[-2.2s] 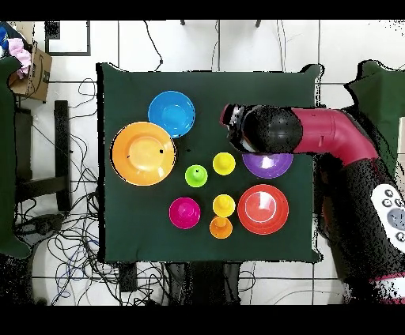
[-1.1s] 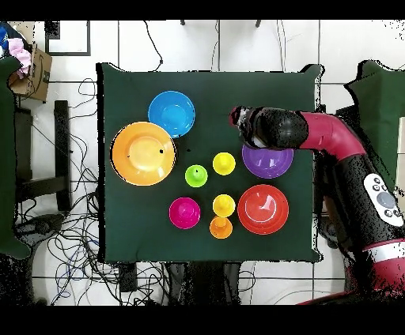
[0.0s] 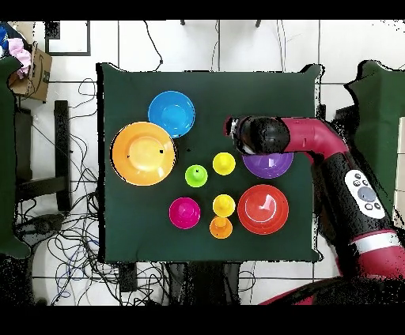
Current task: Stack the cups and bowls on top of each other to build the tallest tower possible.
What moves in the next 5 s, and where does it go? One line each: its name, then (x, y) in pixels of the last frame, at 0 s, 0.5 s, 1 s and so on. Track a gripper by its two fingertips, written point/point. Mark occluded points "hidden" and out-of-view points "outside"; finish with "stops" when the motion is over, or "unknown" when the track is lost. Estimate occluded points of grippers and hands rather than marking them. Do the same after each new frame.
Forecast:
gripper: (229, 124)/(241, 126) (223, 126)/(234, 127) (224, 120)/(236, 121) (236, 119)/(249, 120) (243, 129)/(256, 130) (251, 143)/(263, 144) (251, 151)/(263, 151) (247, 158)/(259, 158) (244, 162)/(256, 163) (242, 161)/(254, 162) (236, 160)/(247, 160)

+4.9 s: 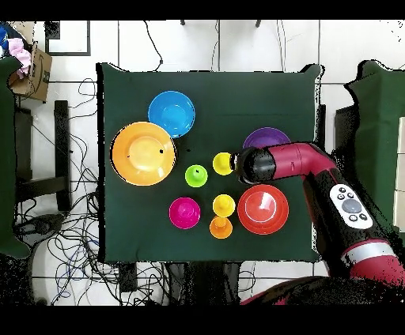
purple bowl: (268, 153) (267, 155) (266, 157) (268, 157) (270, 156) (274, 153) (280, 155) (276, 156) (255, 159) (230, 163) (206, 165)
gripper: (238, 159)/(249, 159) (232, 159)/(243, 159) (236, 155)/(247, 155) (242, 154)/(246, 154) (245, 152)/(248, 152) (249, 150)/(251, 150) (262, 149)/(262, 149) (255, 151)/(255, 151) (232, 156)/(232, 156) (206, 163)/(206, 163) (177, 163)/(177, 163)

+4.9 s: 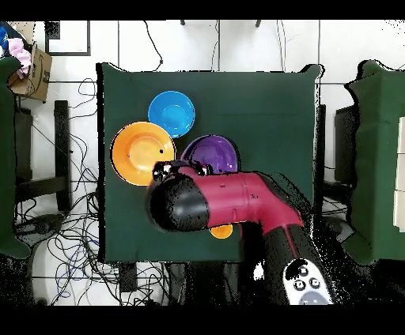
purple bowl: (211, 164) (186, 169) (184, 177) (181, 182) (176, 181) (176, 185) (177, 185) (181, 184) (185, 181) (176, 178) (162, 171)
gripper: (183, 163)/(183, 163) (158, 167)/(158, 167) (157, 173)/(157, 173) (155, 177)/(155, 177) (150, 176)/(150, 176) (152, 181)/(152, 181) (152, 181)/(152, 181) (157, 179)/(157, 179) (161, 175)/(161, 175) (149, 171)/(149, 171) (135, 163)/(135, 163)

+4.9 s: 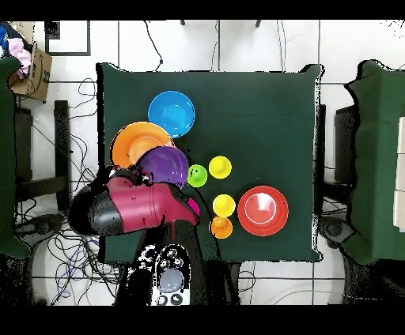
purple bowl: (163, 173) (161, 166) (166, 164) (167, 168) (160, 169) (153, 168) (150, 158) stops
large orange bowl: (143, 154) (144, 155) (149, 159) (154, 163) (152, 163) (149, 163) (149, 156) (153, 157) (151, 157) stops
gripper: (137, 165)/(137, 165) (136, 157)/(136, 157) (143, 158)/(143, 158) (144, 160)/(144, 160) (137, 161)/(137, 161) (129, 160)/(129, 160) (124, 158)/(136, 162) (127, 156)/(139, 161) (126, 155)/(138, 159) (117, 148)/(130, 153) (113, 143)/(126, 148)

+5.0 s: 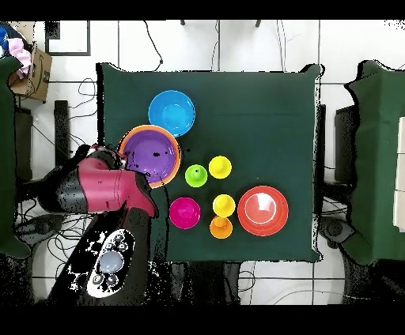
gripper: (113, 143)/(126, 149) (111, 140)/(124, 145) (130, 129)/(144, 136) (169, 118)/(183, 128) (202, 117)/(215, 127) (210, 121)/(224, 130) (209, 117)/(224, 125) (216, 114)/(231, 121) (213, 115)/(227, 121) (206, 114)/(220, 119) (207, 115)/(222, 119)

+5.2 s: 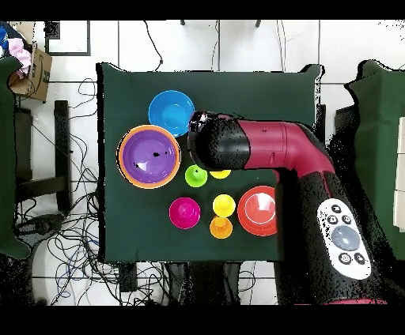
gripper: (209, 117)/(223, 121) (206, 121)/(220, 125) (203, 124)/(217, 127) (204, 124)/(217, 127) (203, 126)/(217, 128) (201, 124)/(215, 126) (201, 127)/(214, 129) (205, 130)/(218, 131) (209, 138)/(222, 138) (207, 146)/(220, 145) (202, 154)/(214, 153)

